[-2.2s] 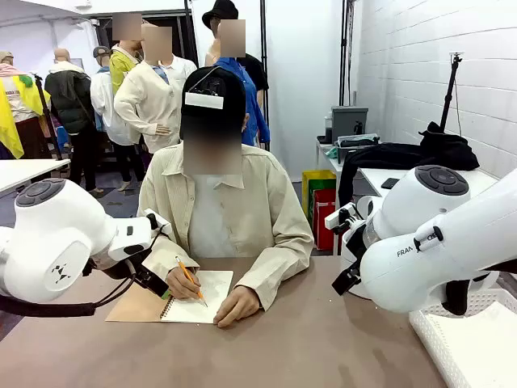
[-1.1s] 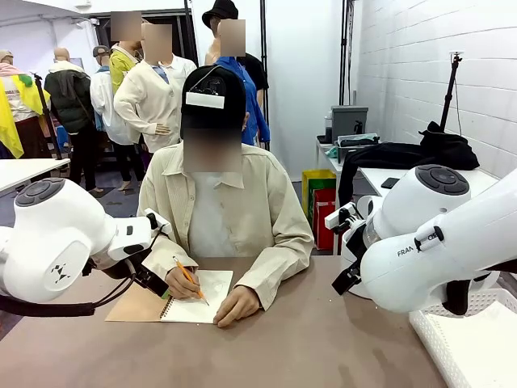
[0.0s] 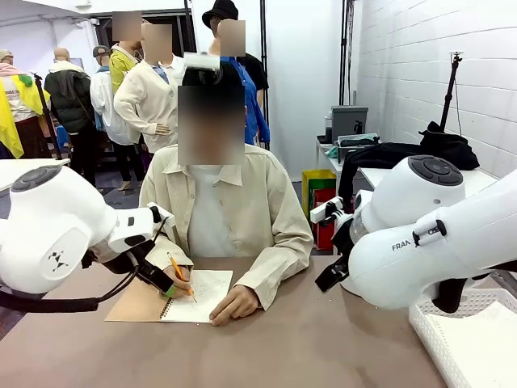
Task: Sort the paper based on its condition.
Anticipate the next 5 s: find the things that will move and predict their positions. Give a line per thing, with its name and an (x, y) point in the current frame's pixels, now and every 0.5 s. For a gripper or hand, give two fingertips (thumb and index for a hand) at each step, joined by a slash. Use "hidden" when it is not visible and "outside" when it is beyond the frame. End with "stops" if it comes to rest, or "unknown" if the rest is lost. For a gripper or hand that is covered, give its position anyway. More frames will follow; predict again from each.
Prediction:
white notebook sheet: (198, 296) (199, 295) (200, 294) (200, 294) (200, 294) (200, 294) (200, 293) (200, 291) (200, 287) (200, 281) (201, 277)
orange pencil: (183, 277) (189, 280) (192, 279) (191, 277) (183, 276) (151, 277) (145, 285) (153, 289) stops
hand on the left: (189, 282)/(191, 289) (197, 284)/(198, 292) (200, 283)/(201, 291) (199, 281)/(200, 290) (190, 283)/(189, 294) (157, 284)/(155, 301) (150, 294)/(152, 310) (160, 302)/(160, 314) (164, 303)/(162, 314) stops
hand on the right: (211, 315)/(213, 323) (213, 312)/(212, 320) (214, 311)/(211, 319) (214, 311)/(211, 319) (214, 310)/(210, 320) (212, 304)/(208, 321) (213, 302)/(210, 313) (214, 299)/(212, 304) (218, 289)/(214, 296) (225, 280)/(216, 289) (228, 275)/(218, 284)
robot's left gripper: (173, 295)/(149, 279) (167, 279)/(146, 265) (142, 256)/(128, 242) (131, 217)/(116, 204) (131, 221)/(116, 209) (131, 209)/(118, 195) (125, 193)/(113, 180) (116, 183)/(102, 170) (112, 180)/(97, 167) stops
robot's right gripper: (353, 272)/(324, 290) (337, 268)/(309, 286) (340, 228)/(312, 243) (352, 202)/(323, 214) (349, 203)/(320, 215) (331, 196)/(301, 203) (330, 183)/(299, 189) (348, 172)/(316, 177) (360, 163)/(328, 168) stops

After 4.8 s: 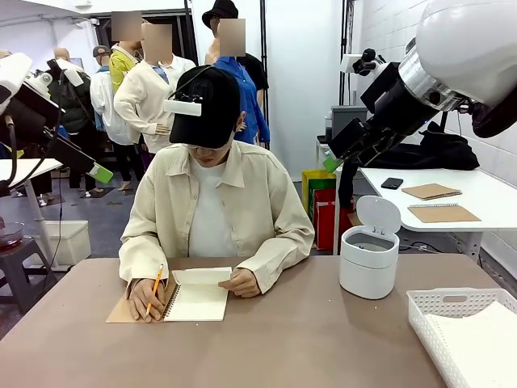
white notebook sheet: (202, 276) (202, 277) (210, 269) (212, 271) (212, 271) (202, 262) (205, 256) (248, 251) (274, 247) (277, 247) (271, 247)
orange pencil: (154, 290) (154, 290) (154, 290) (156, 289) (157, 286) (164, 263) (165, 261) (164, 264) (172, 266) stops
hand on the left: (164, 303)/(163, 314) (164, 303)/(163, 314) (164, 302)/(164, 313) (166, 298)/(164, 311) (166, 291)/(164, 303) (174, 259)/(178, 271) (176, 257)/(182, 263) (174, 262)/(177, 272) (181, 266)/(182, 276) stops
hand on the right: (229, 276)/(219, 285) (227, 274)/(218, 283) (233, 272)/(225, 280) (233, 272)/(230, 281) (233, 272)/(230, 281) (236, 249)/(221, 267) (241, 251)/(226, 266) (269, 251)/(257, 264) (278, 253)/(266, 267) stops

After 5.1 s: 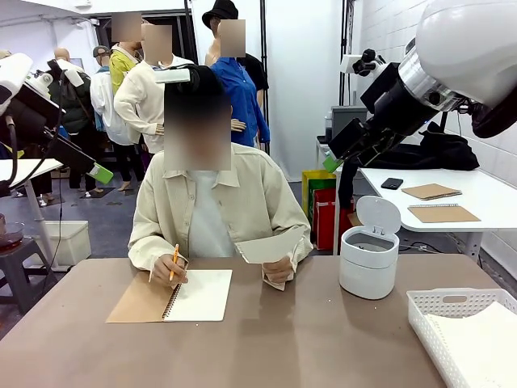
white notebook sheet: (270, 247) (281, 227) (279, 221) (280, 224) (281, 227) (281, 228) (281, 228) (280, 227) (280, 227) (279, 227) (284, 228)
hand on the left: (183, 265)/(184, 276) (182, 266)/(184, 276) (180, 270)/(183, 280) (180, 274)/(181, 284) (180, 277)/(180, 288) stops
hand on the right: (275, 251)/(263, 265) (278, 227)/(268, 237) (274, 223)/(267, 231) (274, 224)/(268, 234) (275, 225)/(269, 237) (275, 226)/(269, 238) (275, 226)/(269, 238) (275, 225)/(269, 237) (274, 225)/(269, 236) (274, 225)/(268, 235) (268, 229)/(263, 239)
robot's right gripper: (360, 163)/(328, 168) (360, 163)/(328, 168) (357, 193)/(325, 179) (340, 215)/(311, 186) (341, 216)/(312, 187) (317, 226)/(295, 190) (299, 241)/(279, 203) (297, 246)/(276, 209) (288, 239)/(278, 220) (282, 230)/(282, 230) (282, 227)/(282, 226)

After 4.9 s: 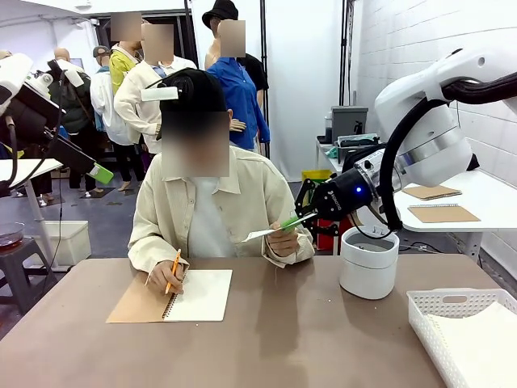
white notebook sheet: (279, 228) (301, 226) (386, 242) (421, 261) (457, 279) (466, 296) (457, 311) (460, 315) (476, 325) (494, 348) (495, 354)
orange pencil: (172, 273) (173, 272) (170, 266) (179, 270) (189, 273) (194, 275) (195, 276) (198, 275) (200, 273) (198, 274) (195, 275)
hand on the left: (180, 278)/(181, 289) (181, 277)/(181, 288) (176, 267)/(172, 284) (186, 271)/(184, 284) (195, 275)/(196, 285) (200, 277)/(201, 286) (201, 277)/(203, 286) (204, 276)/(206, 285) (206, 275)/(208, 284) (204, 276)/(205, 285) (200, 278)/(200, 286)
hand on the right: (273, 225)/(268, 235) (248, 247)/(244, 256) (215, 308)/(219, 318) (214, 309)/(219, 317) (213, 310)/(218, 315) stops
robot's right gripper: (282, 229)/(282, 229) (299, 217)/(299, 217) (380, 227)/(379, 227) (447, 278)/(446, 278) (465, 284)/(465, 284) (462, 288)/(461, 288) (463, 320)/(462, 320) (477, 331)/(477, 331) (499, 339)/(498, 339) (498, 343)/(498, 343) (467, 338)/(466, 338)

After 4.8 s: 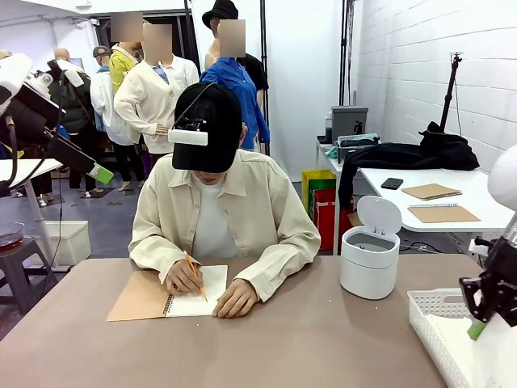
white notebook sheet: (498, 354) (491, 354) stops
orange pencil: (195, 276) (193, 274) (193, 271) (194, 268) (193, 273) (191, 269) (196, 268) (189, 269) (186, 271) (190, 269) (195, 268)
hand on the left: (201, 279)/(202, 287) (198, 276)/(198, 285) (198, 273)/(199, 282) (199, 270)/(199, 278) (197, 275)/(198, 284) (195, 271)/(195, 280) (200, 269)/(202, 278) (193, 270)/(193, 280) (191, 273)/(190, 282) (194, 270)/(195, 279) (200, 269)/(201, 278)
robot's right gripper: (477, 340)/(476, 340) (467, 338)/(466, 338) (485, 348)/(469, 341) outside/(498, 343) outside/(506, 294) (493, 230)/(451, 229) (468, 221)/(429, 219) (462, 216)/(425, 216) (383, 181)/(360, 185) (331, 159)/(317, 166) (315, 134)/(294, 141)

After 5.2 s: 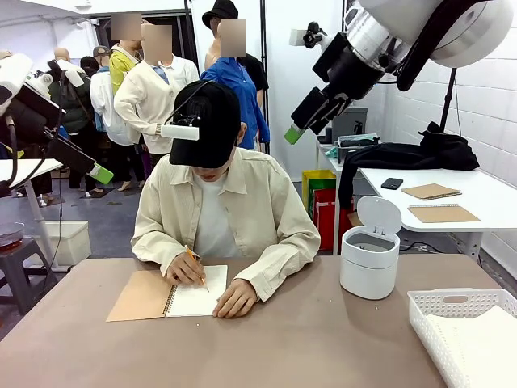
white notebook sheet: (198, 291) (198, 291) (198, 291) (198, 291) (197, 288) (197, 285) (199, 278) (197, 280) (198, 279) (201, 274) (206, 267)
orange pencil: (197, 268) (180, 261) (167, 271) (155, 286) (155, 286) (155, 287) (154, 288) (153, 289) (153, 289) (160, 280) (169, 269)
hand on the left: (202, 270)/(204, 279) (185, 262)/(183, 274) (174, 274)/(171, 286) (163, 290)/(162, 302) (163, 290)/(162, 302) (163, 291)/(162, 302) (162, 293)/(162, 304) (162, 293)/(162, 304) (162, 293)/(162, 304) (169, 283)/(172, 294) (179, 271)/(184, 283)
hand on the right: (213, 314)/(218, 316) (213, 313)/(218, 316) (212, 307)/(215, 316) (211, 299)/(212, 316) (213, 294)/(211, 303) (213, 288)/(212, 295) (213, 278)/(216, 284) (215, 278)/(209, 287) (213, 273)/(219, 280) (219, 270)/(221, 277) (227, 267)/(220, 275)
robot's right gripper: (313, 133)/(289, 141) (309, 136)/(285, 144) (308, 136)/(284, 143) (307, 136)/(282, 143) (300, 145)/(275, 154) stops

